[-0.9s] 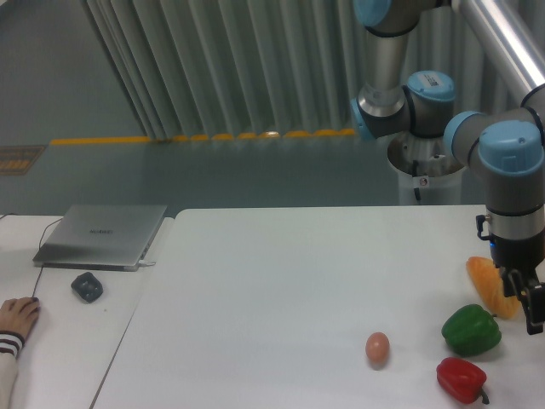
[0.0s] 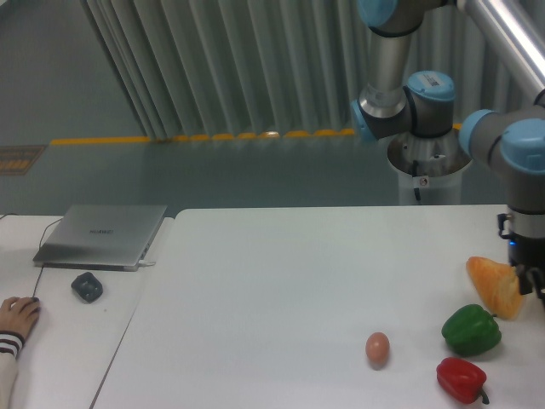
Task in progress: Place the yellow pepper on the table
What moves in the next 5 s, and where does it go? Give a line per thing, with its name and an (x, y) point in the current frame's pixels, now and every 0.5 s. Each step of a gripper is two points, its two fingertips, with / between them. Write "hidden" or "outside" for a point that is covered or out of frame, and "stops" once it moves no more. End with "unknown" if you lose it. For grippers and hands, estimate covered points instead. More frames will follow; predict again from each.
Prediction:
gripper: outside/(523, 292) outside outside outside outside outside outside outside outside outside outside

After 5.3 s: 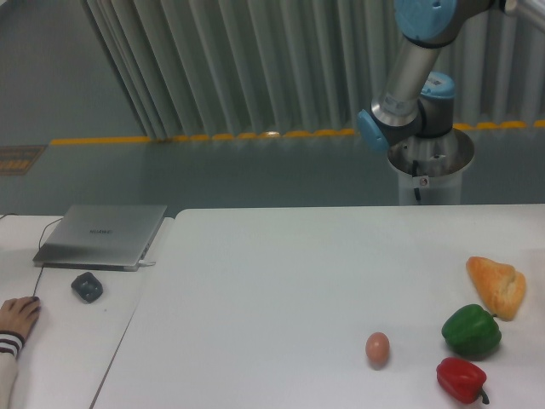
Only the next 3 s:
yellow bell pepper: hidden hidden (533, 317) (519, 324) (526, 333) stops
gripper: outside outside outside/(531, 303) (531, 324)/(513, 309) (543, 334)/(524, 319) outside/(514, 310) outside/(523, 300)

